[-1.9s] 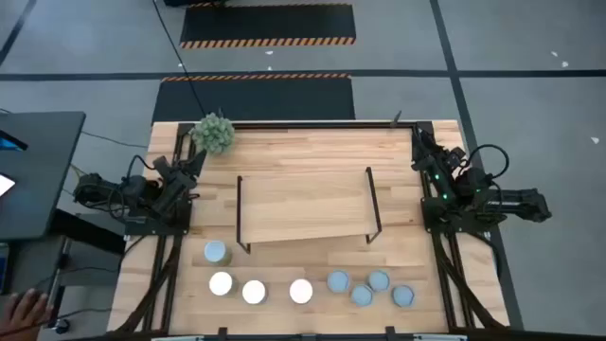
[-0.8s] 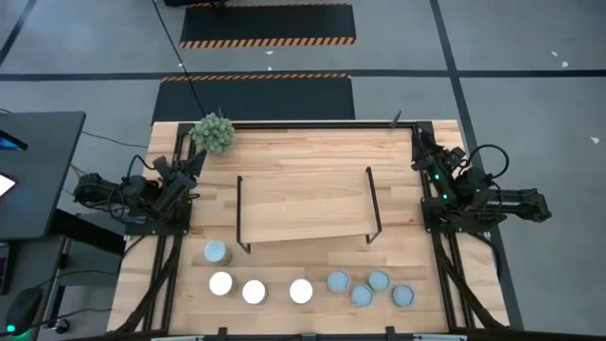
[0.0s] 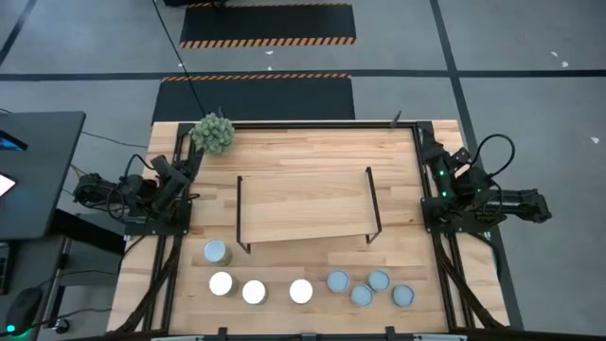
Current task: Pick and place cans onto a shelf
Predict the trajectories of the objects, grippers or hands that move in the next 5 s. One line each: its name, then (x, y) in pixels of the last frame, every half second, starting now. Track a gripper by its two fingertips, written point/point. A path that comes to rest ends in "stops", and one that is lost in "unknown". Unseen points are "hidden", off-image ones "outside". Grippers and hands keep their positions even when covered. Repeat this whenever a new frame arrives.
robot's left gripper: (204, 149)/(204, 149) (206, 152)/(206, 152) (204, 154)/(203, 154) (191, 139)/(190, 140) (193, 133)/(194, 137) (210, 152)/(208, 156) (221, 189)/(216, 193) (228, 193)/(224, 196) (236, 195)/(233, 200) (236, 202)/(235, 209) (244, 212)/(242, 225)
robot's right gripper: (426, 128)/(429, 134) (433, 126)/(435, 135) (429, 126)/(429, 133) (418, 131)/(416, 131) (410, 131)/(412, 126) (381, 150)/(383, 138) (378, 190)/(378, 174) (386, 234)/(383, 216) (391, 280)/(385, 257) (363, 294)/(358, 268) (335, 302)/(331, 273)

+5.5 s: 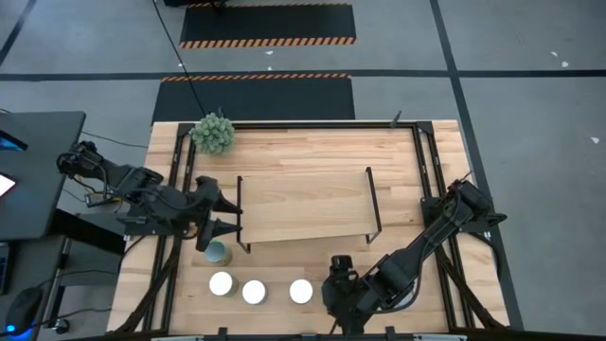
robot's left gripper: (243, 212)/(242, 228) (238, 217)/(237, 232) (233, 228)/(231, 243) (230, 228)/(229, 243) (229, 227)/(228, 242) (228, 227)/(227, 242) (229, 227)/(227, 242) (228, 227)/(227, 242) (229, 227)/(227, 242) (229, 224)/(229, 239) (232, 225)/(232, 239)
robot's right gripper: (328, 313)/(324, 284) (303, 309)/(297, 278) (284, 300)/(278, 268) (288, 307)/(280, 277) (293, 306)/(284, 277) (298, 309)/(288, 280) (304, 307)/(293, 280) (303, 303)/(295, 281) (301, 301)/(293, 277) (300, 286)/(294, 260) (310, 246)/(310, 219)

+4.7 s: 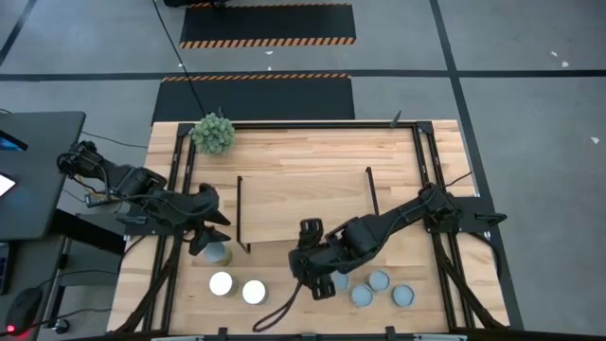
silver-topped can with pale label: hidden hidden (339, 187) (344, 184) (348, 182) stops
robot's left gripper: (230, 225)/(231, 239) (233, 221)/(234, 235) (234, 219)/(235, 232) (234, 219)/(235, 232) (233, 221)/(234, 235) (233, 221)/(234, 235) (235, 221)/(235, 236) (238, 222)/(237, 237) (241, 227)/(237, 243) (235, 244)/(227, 258) (212, 276)/(205, 286)
robot's right gripper: (302, 272)/(298, 246) (324, 219)/(326, 193) (338, 193)/(345, 171) (345, 183)/(354, 165) (345, 183)/(354, 163) (346, 189)/(356, 166) (349, 188)/(359, 164) (349, 189)/(359, 166) (351, 181)/(362, 157) (325, 171)/(334, 143) (328, 189)/(336, 159)

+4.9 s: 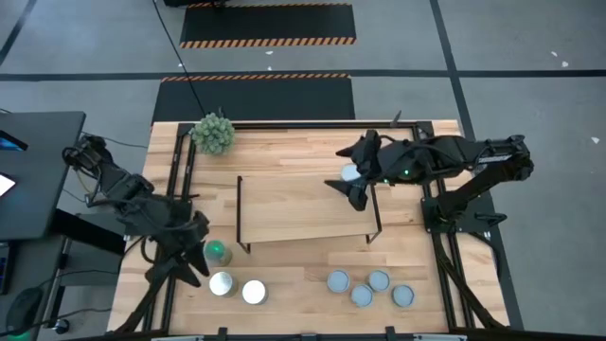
silver-topped can with green label: (218, 253) (218, 253) (218, 253) (218, 253) (218, 253) (218, 253) (218, 253) (218, 253) (215, 251) (208, 248) (219, 240)
robot's left gripper: (208, 276)/(201, 286) (201, 266)/(200, 279) (197, 249)/(196, 270) (193, 246)/(193, 264) (197, 245)/(197, 270) (205, 242)/(209, 267) (213, 240)/(219, 264) (218, 246)/(223, 267) (213, 242)/(218, 261) (202, 242)/(204, 259) (214, 228)/(210, 244)
robot's right gripper: (326, 183)/(336, 154) (332, 206)/(337, 174) (334, 208)/(338, 176) (332, 201)/(338, 171) (332, 201)/(338, 171) (332, 201)/(338, 171) (331, 201)/(336, 171) (331, 201)/(337, 171) (331, 200)/(337, 171) (329, 194)/(336, 165) (327, 193)/(334, 164)

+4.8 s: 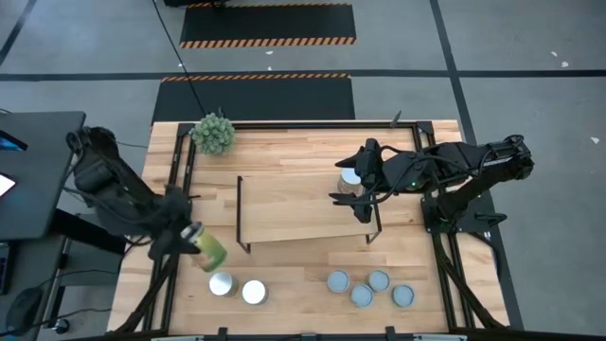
silver-topped can with green label: (205, 246) (241, 230) (280, 224) (299, 222) (318, 219) (325, 217) (312, 217) stops
robot's left gripper: (202, 235)/(201, 251) (239, 216)/(236, 238) (278, 211)/(277, 234) (301, 205)/(303, 227) (322, 205)/(325, 226) (319, 202)/(321, 224) (312, 203)/(311, 226) (317, 203)/(317, 228) (330, 197)/(331, 222) (322, 185)/(324, 212) (290, 193)/(291, 218)
robot's right gripper: (329, 194)/(336, 165) (326, 192)/(332, 162) (334, 193)/(341, 164) (352, 188)/(359, 161) (360, 189)/(368, 162) stops

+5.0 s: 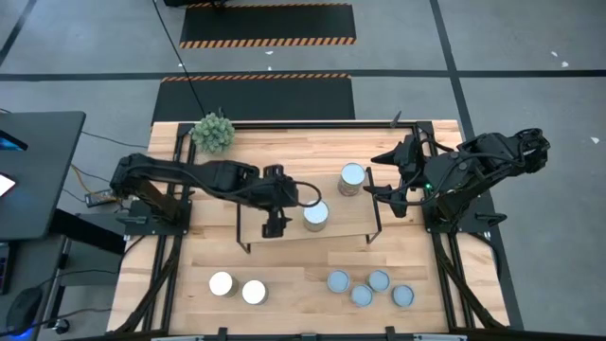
silver-topped can with green label: (315, 216) (331, 212) (331, 212) (339, 211) (347, 210) (355, 209) stops
robot's left gripper: (290, 193)/(291, 218) (307, 196)/(310, 218) (319, 203)/(322, 222) (325, 208)/(327, 220) (327, 214)/(328, 225) (339, 209)/(341, 219) (324, 203)/(326, 213) (300, 189)/(301, 200) (291, 185)/(293, 195) stops
robot's right gripper: (363, 187)/(371, 160) (362, 187)/(370, 160) (356, 193)/(364, 166) (355, 192)/(363, 165) (355, 192)/(363, 165) (355, 192)/(363, 165) (355, 192)/(363, 165) (344, 171)/(354, 148) (335, 158)/(350, 141) (341, 167)/(356, 150) (345, 171)/(359, 154)

